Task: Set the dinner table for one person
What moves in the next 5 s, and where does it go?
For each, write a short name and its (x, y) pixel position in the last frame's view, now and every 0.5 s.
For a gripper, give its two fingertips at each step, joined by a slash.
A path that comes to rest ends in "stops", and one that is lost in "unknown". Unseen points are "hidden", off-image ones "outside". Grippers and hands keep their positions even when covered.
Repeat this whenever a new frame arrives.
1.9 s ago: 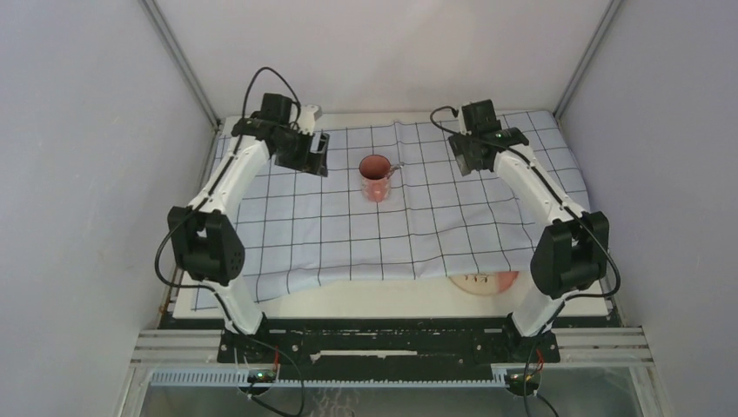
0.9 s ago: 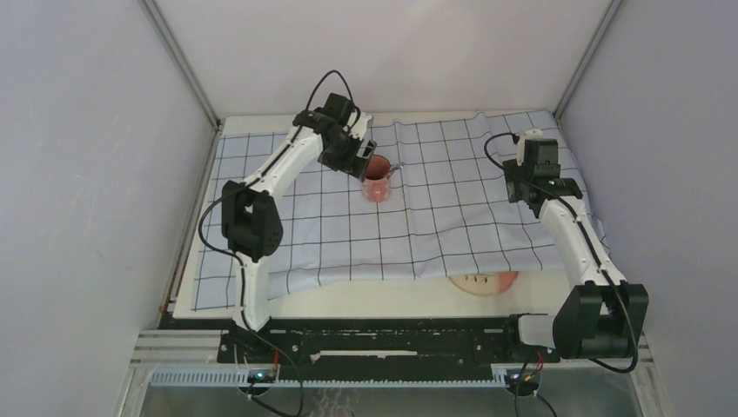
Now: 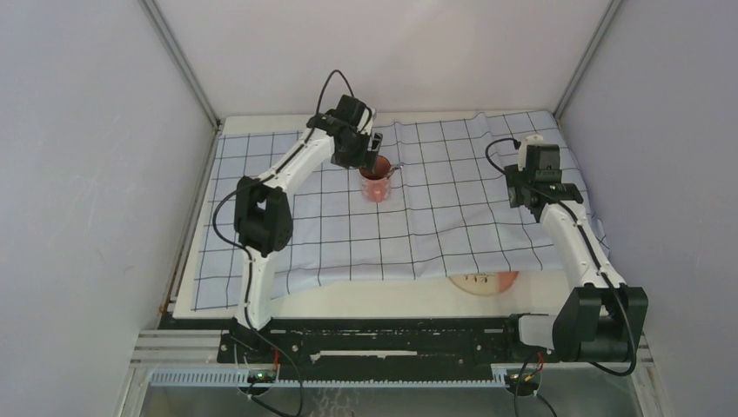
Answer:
pink mug: (376, 179) (376, 179) (375, 182) (369, 184) (344, 181) (344, 178) (333, 170) (332, 169) (333, 169) (347, 171) (354, 174)
checked tablecloth: (392, 200) (392, 200) (391, 202) (388, 203) (376, 202) (376, 201) (368, 195) (368, 195) (368, 195) (374, 198) (378, 199)
silver knife: (385, 175) (385, 175) (375, 179) (361, 183) (337, 181) (339, 178) (329, 169) (329, 168) (330, 167) (344, 171) (349, 174)
robot's left gripper: (351, 167)/(374, 172) (362, 177)/(371, 179) (365, 179)/(366, 179) (356, 179)/(358, 180) (329, 178)/(331, 178) (329, 174)/(331, 175) (318, 167)/(320, 167) (318, 167)/(320, 167) (319, 166)/(321, 167) (332, 167)/(334, 168) (341, 171)/(343, 171)
robot's right gripper: (521, 197)/(544, 193) (522, 196)/(544, 192) (520, 197)/(541, 193) (519, 198)/(540, 194) (516, 200)/(536, 196) (514, 204)/(534, 200) (513, 206)/(533, 201) (508, 216)/(525, 211) (509, 214)/(526, 210) (514, 212)/(531, 208) (515, 213)/(532, 209)

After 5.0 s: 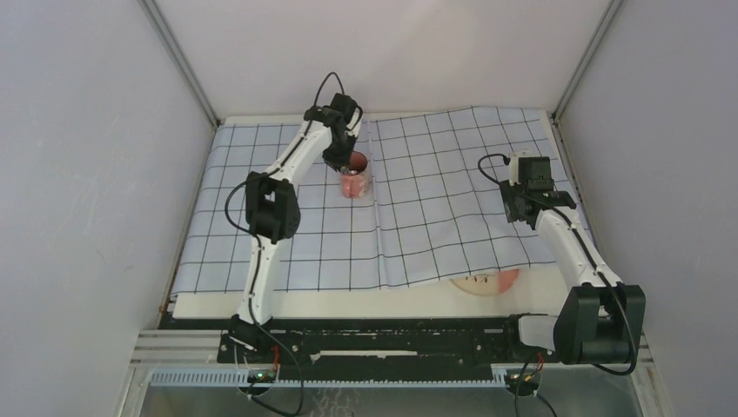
pink mug: (354, 174) (351, 176) (345, 175) (339, 173) (338, 173) (338, 173) (338, 173) (344, 175) stops
robot's left gripper: (339, 171)/(341, 172) (336, 172)/(339, 173) (319, 172)/(330, 175) (319, 166)/(331, 169) (298, 153)/(311, 155) (274, 174)/(287, 174) (272, 177)/(285, 177) (272, 184)/(285, 184) (274, 188)/(287, 188) (272, 199)/(285, 199) (278, 206)/(290, 206)
robot's right gripper: (515, 213)/(532, 209) (513, 215)/(529, 211) (512, 217)/(527, 213) (512, 213)/(527, 209) (515, 208)/(515, 208) (528, 221)/(528, 221) (536, 231)/(536, 231) (542, 245)/(542, 245) (550, 251)/(550, 251) (543, 228)/(548, 227) (501, 191)/(510, 188)

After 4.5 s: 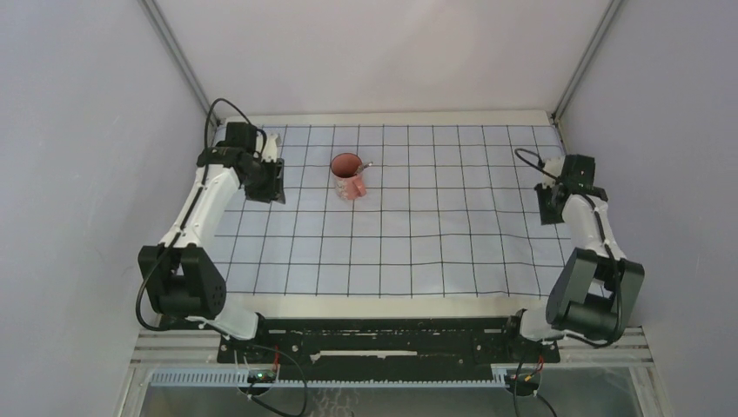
robot's left gripper: (271, 200)/(284, 201) (279, 205)/(290, 205) (301, 176)/(326, 184) (345, 169)/(363, 177) (341, 176)/(362, 185) (330, 173)/(357, 188) (331, 174)/(359, 189) (343, 178)/(370, 194) (348, 161)/(376, 178) (351, 162)/(372, 174) (360, 167)/(362, 168)
robot's right gripper: (543, 220)/(549, 220) (500, 191)/(508, 188) (504, 203)/(514, 200) (517, 212)/(528, 209) (520, 212)/(530, 209) (514, 211)/(524, 208) (513, 209)/(522, 206) stops

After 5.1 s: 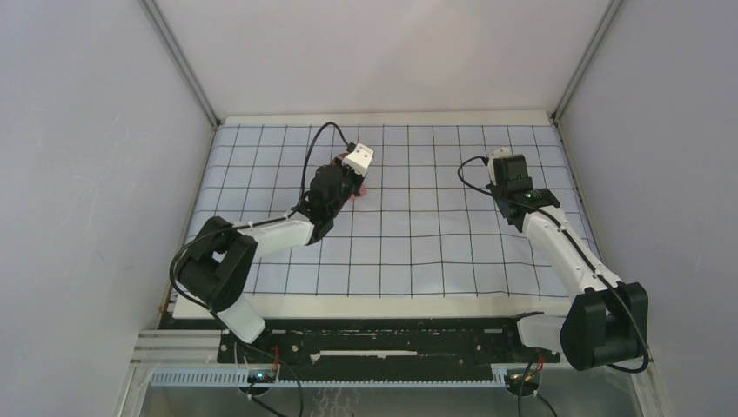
pink mug: (347, 176) (347, 176) (345, 175) (332, 170) stops
gold spoon: hidden hidden hidden hidden hidden hidden hidden (239, 185) (259, 213) (265, 219) (270, 219)
teal fork: hidden hidden hidden hidden hidden hidden hidden (235, 179) (256, 206) (262, 212) (266, 214)
robot's left gripper: (361, 164)/(362, 165) (360, 164)/(362, 165) (354, 153)/(356, 155) (336, 128)/(338, 129) (339, 131)/(340, 132) (332, 104)/(333, 105) (248, 107)/(250, 108) (246, 148)/(248, 148) (267, 183)/(269, 184) (272, 190)/(273, 190) (278, 193)/(279, 193)
robot's right gripper: (516, 205)/(518, 204) (516, 205)/(517, 205) (515, 206)/(517, 205) (514, 206)/(515, 205) (513, 206)/(514, 205) (512, 207)/(513, 206) (509, 207)/(510, 207) (505, 207)/(505, 207) (500, 209)/(500, 209) (500, 213)/(500, 213) (503, 208)/(503, 208)

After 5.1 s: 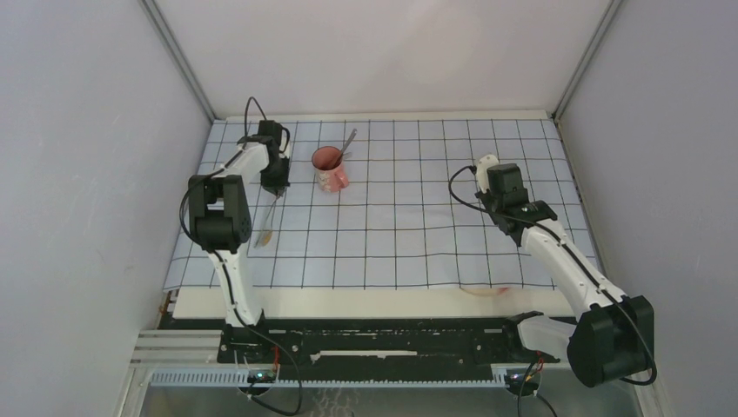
robot's left gripper: (280, 194)/(282, 194) (281, 192)/(282, 192) (283, 194)/(286, 194) (279, 196)/(290, 196) (293, 158)/(306, 162) (325, 153)/(334, 160) (341, 159)/(348, 164) (344, 158)/(351, 163) (346, 155)/(354, 160) (342, 153)/(350, 158) (343, 146)/(350, 151)

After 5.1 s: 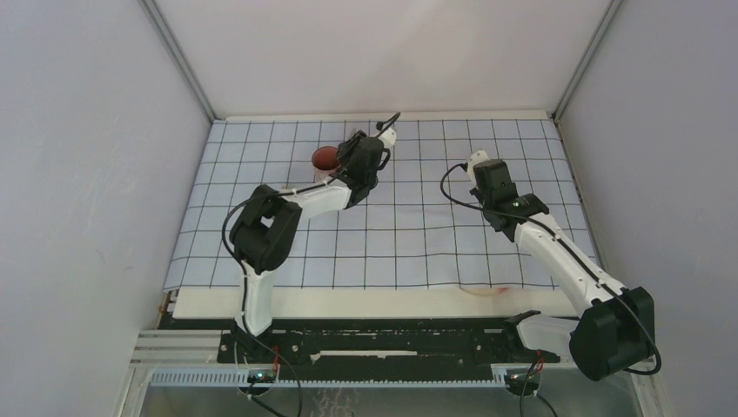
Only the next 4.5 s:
silver knife: (340, 154) (342, 148) (340, 142) (335, 134) (336, 137) (329, 144) (290, 158) (268, 181) (275, 205) (278, 215)
robot's left gripper: (341, 144)/(347, 149) (342, 145)/(342, 145) (342, 142)/(342, 142) (338, 129)/(338, 129) (339, 129)/(339, 129) (353, 126)/(353, 126) (286, 115)/(286, 115) (268, 165)/(268, 165) (280, 192)/(280, 192) (282, 197)/(282, 197)

